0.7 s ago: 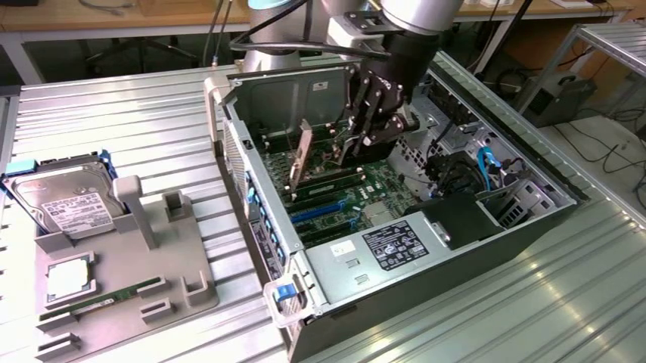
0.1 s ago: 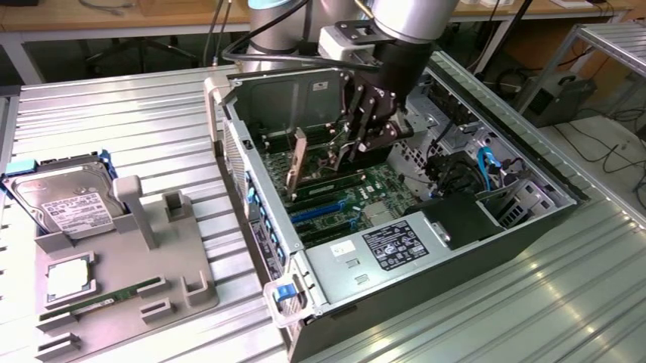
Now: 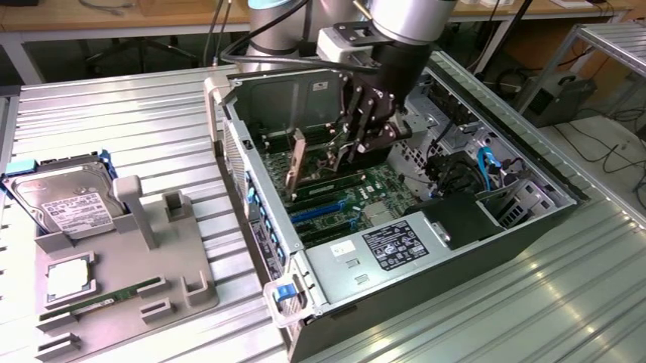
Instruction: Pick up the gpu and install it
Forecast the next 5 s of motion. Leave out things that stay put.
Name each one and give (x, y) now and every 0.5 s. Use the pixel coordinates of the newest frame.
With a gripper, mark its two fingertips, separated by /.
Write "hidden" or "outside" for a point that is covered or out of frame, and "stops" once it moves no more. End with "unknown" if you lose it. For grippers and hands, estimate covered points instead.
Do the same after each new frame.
graphics card with metal bracket: (337, 154) (333, 160) (328, 166) (325, 173) (321, 179) (319, 185) (318, 192) (318, 202) stops
gripper: (350, 149)/(356, 157) (344, 154)/(350, 162) (339, 158)/(344, 167) (334, 165)/(339, 173) (330, 171)/(335, 180) (329, 175)/(334, 183) (327, 182)/(332, 190) (319, 192)/(323, 200) (320, 192)/(324, 201) (319, 195)/(323, 203) (318, 192)/(325, 207)

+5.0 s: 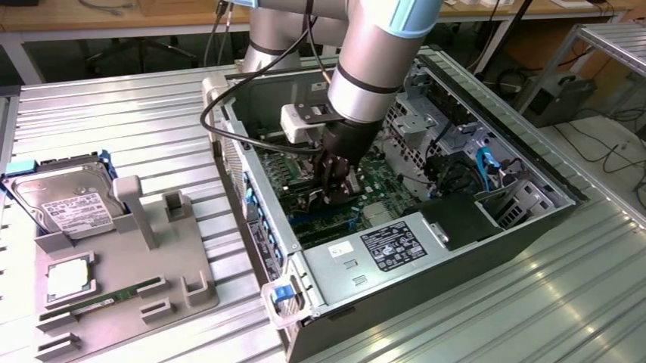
gripper: (318, 192)/(325, 207) (319, 185)/(327, 200) (321, 179)/(328, 192) (323, 185)/(324, 186) (320, 187)/(320, 187) (317, 187)/(317, 187) (315, 188)/(316, 189) (315, 190)/(315, 190) (316, 192)/(316, 192) (315, 192)/(315, 193) (317, 184)/(317, 185)

